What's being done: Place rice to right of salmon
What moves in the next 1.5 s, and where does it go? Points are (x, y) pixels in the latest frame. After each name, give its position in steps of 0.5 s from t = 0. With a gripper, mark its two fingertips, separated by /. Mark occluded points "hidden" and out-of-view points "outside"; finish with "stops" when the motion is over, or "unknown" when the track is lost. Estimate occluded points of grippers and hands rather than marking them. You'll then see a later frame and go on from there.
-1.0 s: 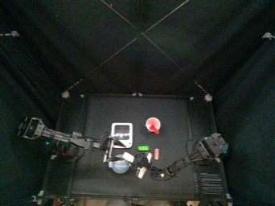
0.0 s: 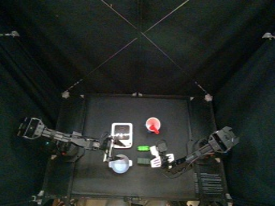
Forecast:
white rice piece: (154, 151) (163, 151) stops
robot's right gripper: (152, 157)/(159, 155) (159, 157)/(166, 157) stops

